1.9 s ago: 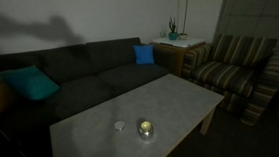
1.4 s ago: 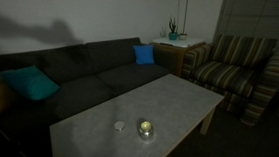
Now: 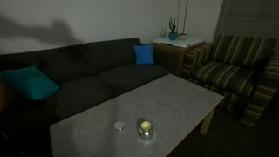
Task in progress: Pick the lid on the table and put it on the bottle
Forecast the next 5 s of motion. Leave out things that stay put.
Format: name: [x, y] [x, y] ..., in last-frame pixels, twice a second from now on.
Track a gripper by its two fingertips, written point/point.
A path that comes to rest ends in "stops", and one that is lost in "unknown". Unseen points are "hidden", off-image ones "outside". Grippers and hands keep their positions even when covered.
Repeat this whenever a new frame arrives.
gripper: outside outside outside outside outside/[44, 9] outside/[52, 15] [83, 2]/[59, 25] [117, 46]/[93, 56] [125, 77]/[102, 79] [124, 77]/[102, 78] [121, 95]/[102, 94]

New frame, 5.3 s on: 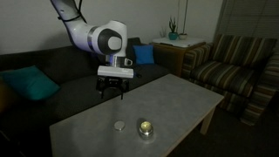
gripper: [122, 98]/[104, 98] [114, 107]/[97, 103] [107, 118]/[91, 112] [113, 117]/[98, 111] [118, 127]/[105, 119] [118, 132]/[106, 124] [121, 129]/[110, 122] [124, 129]/[112, 121] [122, 129]/[111, 121] stops

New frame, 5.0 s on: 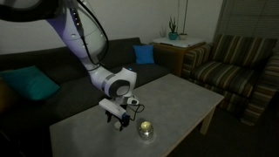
gripper: [121, 129]/[110, 122] [121, 129]/[110, 122] [123, 129]/[112, 122] [122, 129]/[112, 122] [127, 129]/[117, 122] [124, 127]/[115, 119] [123, 131]/[114, 121] [122, 131]/[114, 121] [126, 128]/[119, 118] [128, 126]/[123, 117] [128, 131]/[124, 120]

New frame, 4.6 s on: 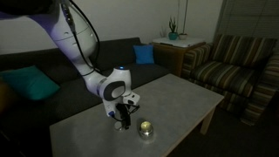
round silver lid: [120, 126] [120, 126] [120, 126] [120, 126] [119, 126] [123, 125] [127, 123] [131, 120] [132, 118] stops
gripper: [127, 128]/[123, 118] [128, 130]/[124, 120] [125, 130]/[121, 120] [122, 132]/[118, 122] [121, 130]/[118, 123] [122, 129]/[119, 122] [130, 126]/[127, 119] [133, 123]/[131, 116] [134, 121]/[132, 115] [133, 121]/[131, 114] [131, 121]/[128, 115]

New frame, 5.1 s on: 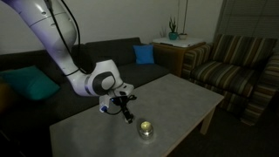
round silver lid: [130, 118] [133, 117] [136, 116] [143, 113] [146, 112] [146, 112] [150, 109] [150, 105] [144, 111] [144, 117] [146, 123]
gripper: [131, 121]/[128, 115] [132, 122]/[129, 116] [136, 119]/[134, 113] [147, 115]/[141, 109] [149, 114]/[143, 108] [149, 114]/[143, 108] [154, 111]/[146, 106] [158, 107]/[146, 103] [149, 111]/[138, 106] [149, 124]/[140, 118] [150, 126]/[142, 119]

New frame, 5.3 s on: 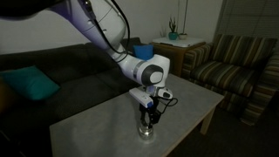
round silver lid: [146, 124] [146, 124] [146, 123] [146, 121] [145, 122] [146, 122] [147, 123] [144, 127] [143, 130] [143, 132] [142, 134]
small glass jar: [146, 130] [146, 130] [146, 130] [146, 130] [146, 130] [146, 131] [147, 132] [144, 134] [143, 136] [143, 137] [142, 138]
gripper: [150, 128]/[143, 121] [150, 128]/[143, 121] [151, 126]/[143, 119] [150, 122]/[145, 115] [147, 126]/[144, 118] [147, 126]/[145, 118] [148, 127]/[146, 119] [145, 131]/[143, 122] [143, 133]/[142, 124] [144, 134]/[143, 124] [143, 136]/[142, 125]

